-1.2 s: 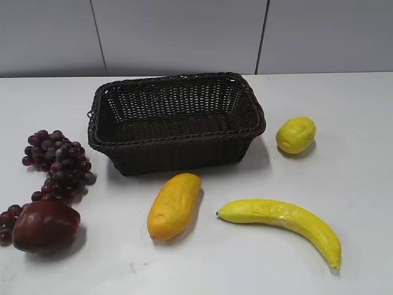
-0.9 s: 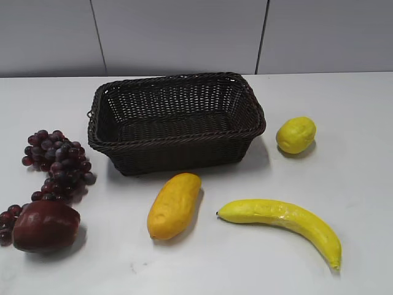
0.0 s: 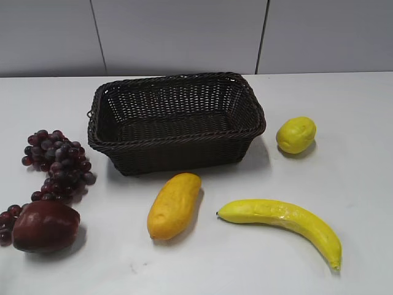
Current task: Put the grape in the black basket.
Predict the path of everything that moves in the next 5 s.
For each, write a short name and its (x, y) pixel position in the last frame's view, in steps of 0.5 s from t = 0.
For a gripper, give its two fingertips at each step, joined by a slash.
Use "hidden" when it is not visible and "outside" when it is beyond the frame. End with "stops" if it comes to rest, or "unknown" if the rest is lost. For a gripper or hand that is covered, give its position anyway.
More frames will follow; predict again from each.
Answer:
bunch of dark purple grapes: (52, 176) (52, 176) (52, 176) (52, 176) (52, 177) (49, 158) (40, 88) (31, 18) (77, 14) (152, 21) (168, 65)
robot's left gripper: outside outside (2, 100)/(33, 106) (21, 120)/(47, 128) (25, 134)/(51, 142) (37, 133)/(39, 134) (15, 32)/(15, 32) outside outside outside (156, 23)/(157, 23)

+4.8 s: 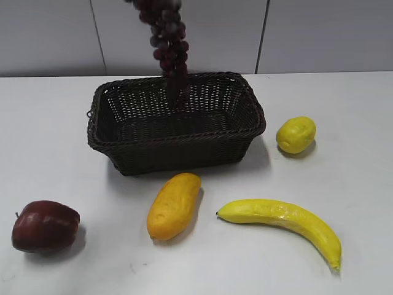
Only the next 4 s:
bunch of dark purple grapes: (167, 36) (170, 109) (154, 124) stops
robot's left gripper: outside (157, 65)/(158, 65) (138, 53)/(165, 60) (43, 5)/(72, 15) outside outside outside outside outside

